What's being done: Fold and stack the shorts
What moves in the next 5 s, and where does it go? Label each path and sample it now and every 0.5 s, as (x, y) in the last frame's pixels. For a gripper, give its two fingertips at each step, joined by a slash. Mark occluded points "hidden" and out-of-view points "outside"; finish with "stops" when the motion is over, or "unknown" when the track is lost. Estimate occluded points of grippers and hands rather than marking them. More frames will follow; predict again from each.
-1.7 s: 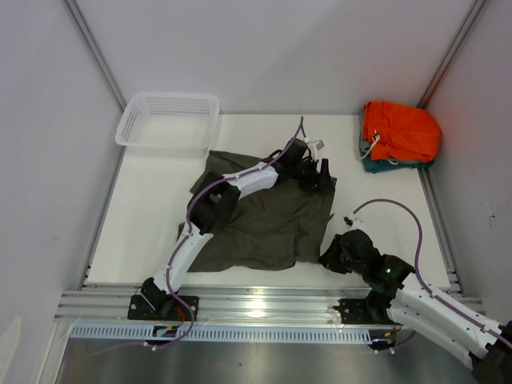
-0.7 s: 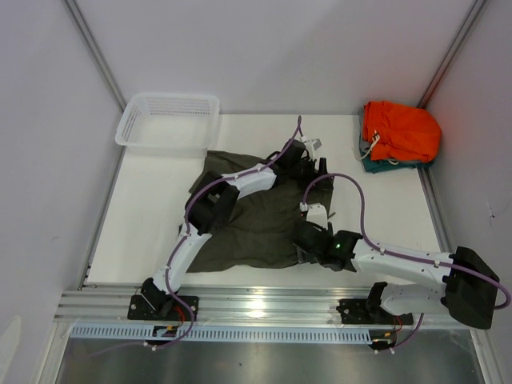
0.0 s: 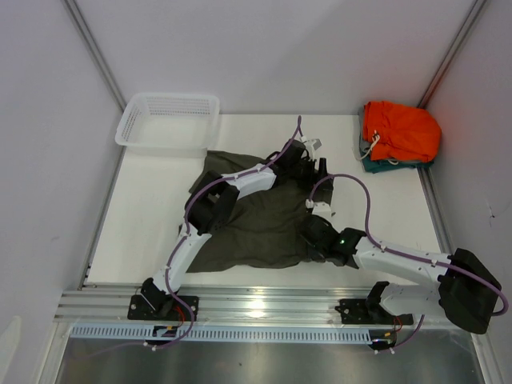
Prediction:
olive green shorts: (258, 213) (257, 217) (257, 219) (258, 220) (259, 221) (259, 221) (266, 216) (274, 212) stops
robot's left gripper: (317, 188)/(331, 189) (316, 189)/(331, 190) (316, 189)/(331, 191) (313, 185)/(331, 186) (280, 150)/(299, 150) (227, 188)/(250, 187) (212, 199)/(235, 196) (213, 197)/(236, 193) (200, 193)/(224, 189) (192, 228)/(210, 218) (182, 231)/(198, 217)
robot's right gripper: (310, 250)/(312, 249) (311, 260)/(311, 260) (319, 265)/(319, 265) (310, 252)/(326, 251) (313, 219)/(323, 222) (308, 189)/(313, 191) (319, 190)/(324, 193) (329, 188)/(335, 192) (302, 187)/(313, 190) (251, 211)/(263, 215) (218, 234)/(229, 239)

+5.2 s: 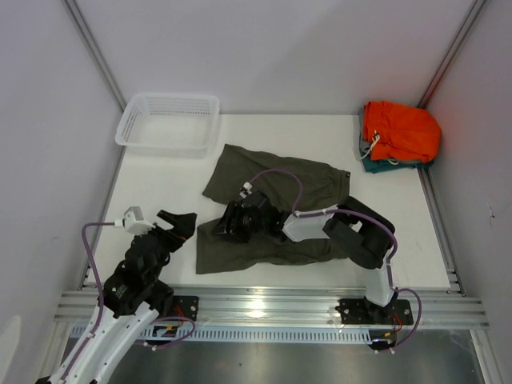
robot's left gripper: (177, 228)/(194, 214) (172, 229)/(189, 215) (172, 229)/(189, 215) (172, 229)/(190, 215) (172, 229)/(189, 215) (159, 224)/(176, 209) (144, 226)/(161, 209) stops
robot's right gripper: (212, 233)/(223, 238) (209, 234)/(220, 238) (209, 235)/(220, 239) (210, 232)/(218, 235) (213, 231)/(223, 231) (214, 234)/(222, 230) (208, 238)/(218, 230) (210, 241)/(217, 236) (211, 239)/(214, 236) (214, 234)/(214, 234) (208, 212)/(208, 212)

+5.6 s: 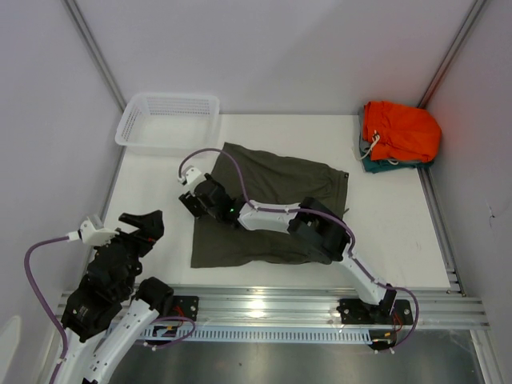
robot's left gripper: (141, 228)/(158, 211) (168, 223)/(191, 210) (193, 241)/(211, 227) (202, 253)/(217, 236) (203, 256)/(216, 236) (197, 263)/(211, 241) (198, 274)/(213, 252) (208, 278)/(220, 260) (209, 276)/(217, 263) (213, 269)/(216, 262) (212, 264)/(212, 264)
robot's right gripper: (193, 204)/(207, 191) (245, 177)/(262, 174) (309, 218)/(327, 228) (325, 244)/(340, 263) (328, 250)/(337, 266) (336, 248)/(336, 248) (339, 242)/(339, 242) stops

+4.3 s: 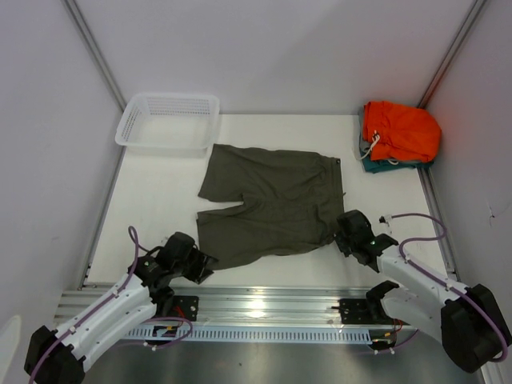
olive green shorts: (270, 205) (270, 205) (274, 207) (277, 207) (277, 199) (274, 189) (275, 186) (275, 183) stops
robot's left gripper: (211, 272)/(216, 261) (216, 265)/(216, 265) (207, 262)/(207, 262) (205, 259)/(205, 259) (199, 221)/(199, 221) (206, 192)/(206, 192) (208, 168)/(208, 168) (214, 162)/(214, 162) (213, 161)/(213, 161) (197, 163)/(211, 151) (198, 157)/(221, 145)
robot's right gripper: (336, 236)/(336, 236) (337, 237)/(337, 237) (343, 240)/(343, 240) (351, 245)/(351, 245) (349, 231)/(349, 231) (354, 205)/(354, 205) (350, 184)/(350, 184) (343, 178)/(343, 178) (339, 170)/(339, 170) (344, 154)/(351, 167) (343, 143)/(348, 148)

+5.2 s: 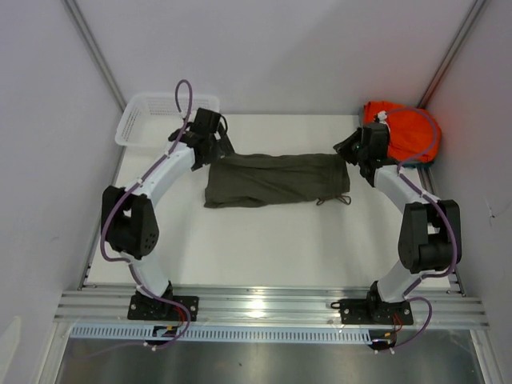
olive green shorts: (275, 180) (275, 180) (275, 180) (275, 180) (274, 181) (273, 184) (272, 185) (272, 186) (271, 185) (264, 185) (256, 187)
robot's left gripper: (203, 164)/(227, 154) (224, 186)/(247, 179) (238, 182)/(258, 176) (238, 193)/(256, 188) (237, 195)/(257, 191) (235, 200)/(255, 196) (223, 200)/(247, 196) (232, 181)/(256, 177) (251, 179)/(274, 176) (259, 184)/(281, 182) (253, 186)/(276, 185)
robot's right gripper: (335, 147)/(335, 147) (286, 159)/(286, 159) (266, 170)/(266, 170) (262, 164)/(262, 164) (264, 147)/(265, 147) (278, 129)/(290, 133) (315, 150)/(333, 158) (335, 174)/(352, 186) (330, 172)/(344, 184) (315, 173)/(328, 182) (309, 185)/(314, 188)

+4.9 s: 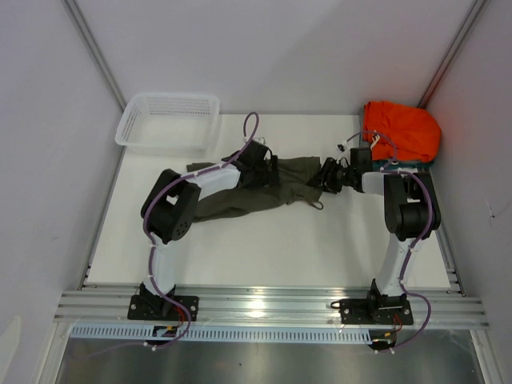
olive green shorts: (255, 186) (260, 188) (260, 190) (260, 190) (259, 191) (257, 192) (253, 196) (252, 196) (248, 197) stops
robot's left gripper: (254, 186)/(277, 184) (244, 191)/(268, 191) (253, 183)/(278, 185) (279, 184)/(303, 187) (283, 190)/(306, 191) (280, 192)/(304, 193) (273, 194)/(297, 196) (264, 192)/(288, 193) (259, 199)/(283, 200) (259, 199)/(283, 200) (255, 200)/(280, 200)
robot's right gripper: (308, 185)/(314, 188) (319, 192)/(319, 193) (315, 202)/(332, 211) (319, 193)/(333, 205) (318, 186)/(329, 198) (314, 179)/(327, 190) (313, 179)/(327, 190) (306, 183)/(319, 192) (292, 188)/(304, 195) (297, 203)/(299, 204) (306, 198)/(306, 198)

